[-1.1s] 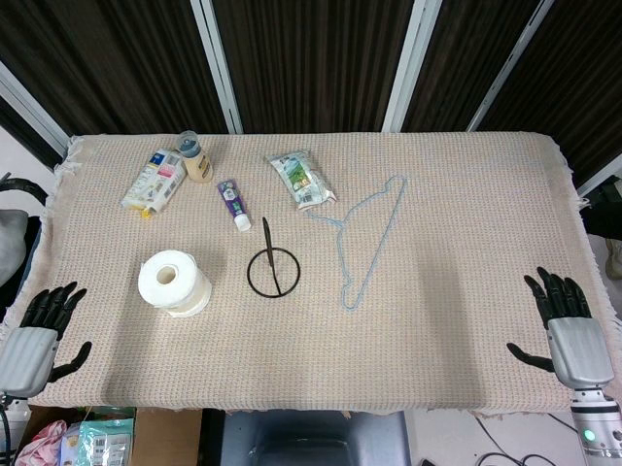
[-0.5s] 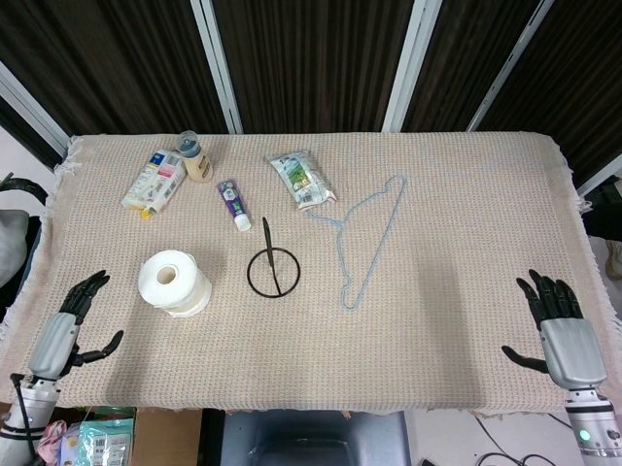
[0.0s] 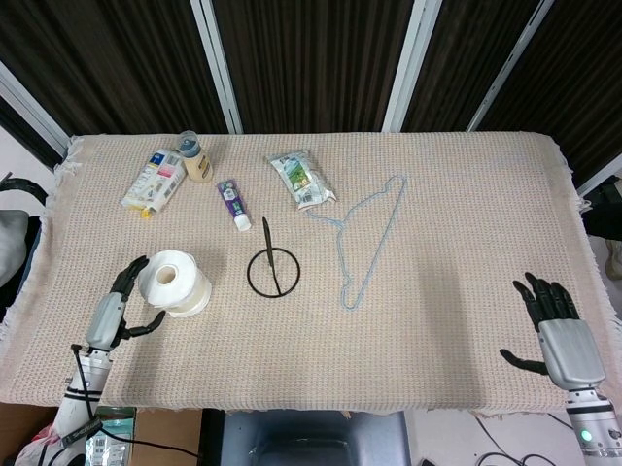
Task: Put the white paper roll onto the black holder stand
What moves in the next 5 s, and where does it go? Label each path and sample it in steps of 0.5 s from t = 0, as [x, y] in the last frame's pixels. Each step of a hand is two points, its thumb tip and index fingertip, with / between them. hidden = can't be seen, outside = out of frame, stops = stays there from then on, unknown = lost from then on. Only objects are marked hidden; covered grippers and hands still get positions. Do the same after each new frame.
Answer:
white paper roll: [175, 283] [177, 283] [179, 280] [176, 254] [221, 211] [261, 207] [266, 208] [269, 227] [272, 254] [276, 261] [276, 261]
left robot hand: [163, 313]/[149, 260] [173, 305]/[158, 256] [174, 296]/[165, 255] [168, 279]/[156, 233] [215, 245]/[201, 188] [258, 238]/[250, 181] [264, 234]/[257, 182] [266, 240]/[258, 184] [265, 246]/[254, 180] [236, 273]/[236, 210] [114, 337]/[112, 286]
right robot hand: [501, 350]/[514, 282] [502, 353]/[514, 283] [502, 354]/[514, 284] [502, 354]/[515, 284] [505, 353]/[518, 283] [510, 353]/[526, 281] [514, 352]/[531, 281] [515, 353]/[533, 281] [516, 353]/[534, 281] [514, 355]/[531, 282] [495, 364]/[503, 293]

